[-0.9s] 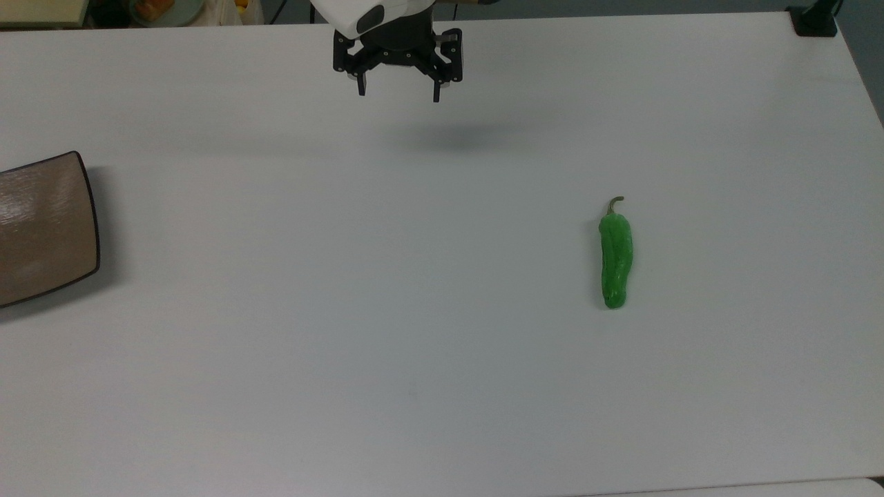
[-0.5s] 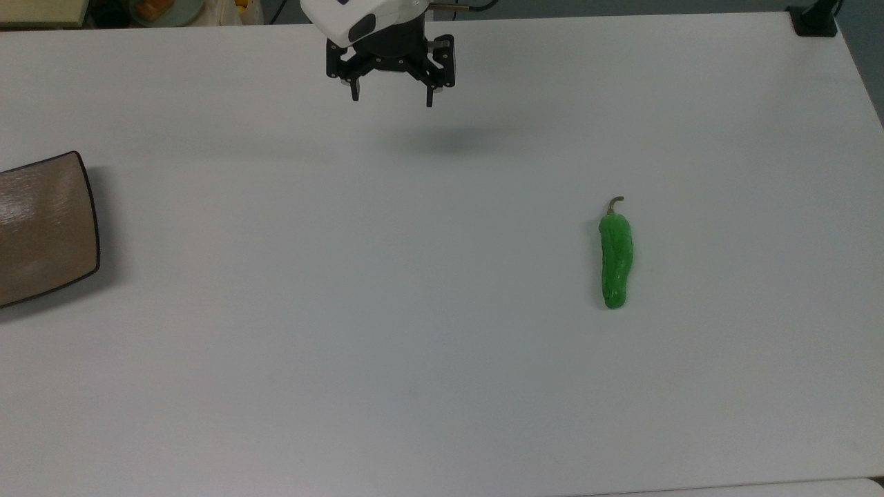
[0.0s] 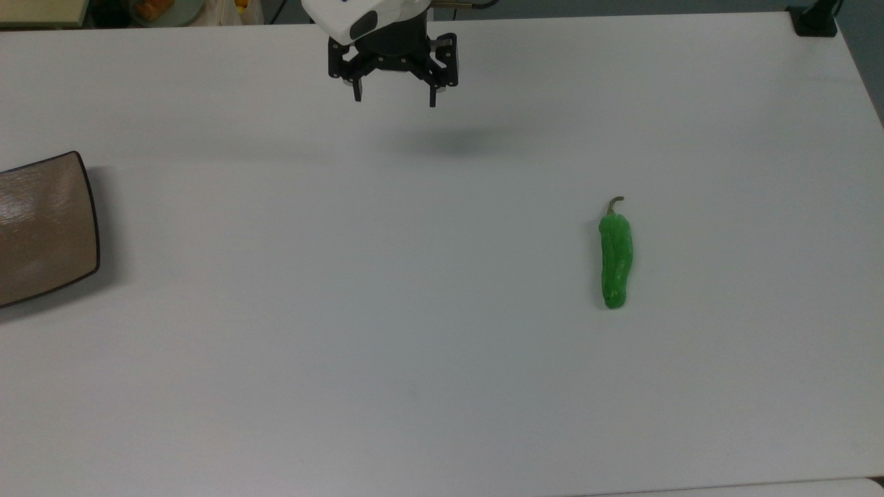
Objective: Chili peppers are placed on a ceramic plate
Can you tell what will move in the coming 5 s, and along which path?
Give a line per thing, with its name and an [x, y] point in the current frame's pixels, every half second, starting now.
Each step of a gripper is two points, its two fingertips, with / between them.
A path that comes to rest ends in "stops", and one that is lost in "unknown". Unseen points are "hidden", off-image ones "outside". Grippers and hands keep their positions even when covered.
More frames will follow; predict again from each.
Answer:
green chili pepper: [616, 257] [616, 257] [616, 257] [616, 257] [615, 258] [617, 259] [586, 278] [455, 300] [291, 278] [143, 245] [51, 213]
gripper: [362, 97]/[429, 102] [435, 149]/[505, 155] [544, 217]/[613, 216] [596, 236]/[659, 233] [590, 255]/[637, 252] [604, 260]/[626, 259] [571, 278]/[594, 278] [446, 300]/[470, 302] [291, 271]/[316, 273] [135, 237]/[159, 240] [57, 208]/[80, 212]

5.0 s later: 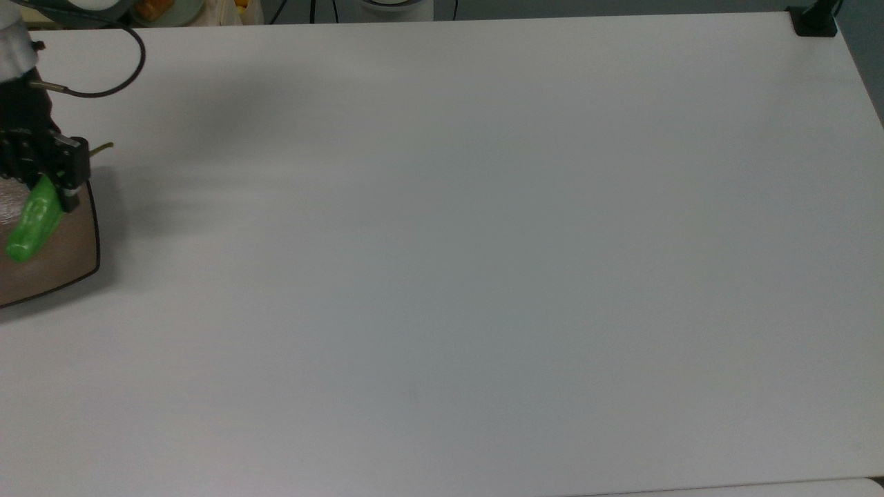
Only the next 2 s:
gripper: [52, 206]/[74, 210] [18, 203]/[55, 213] [19, 205]/[74, 218] [112, 208]/[172, 216] [206, 144]/[273, 145]

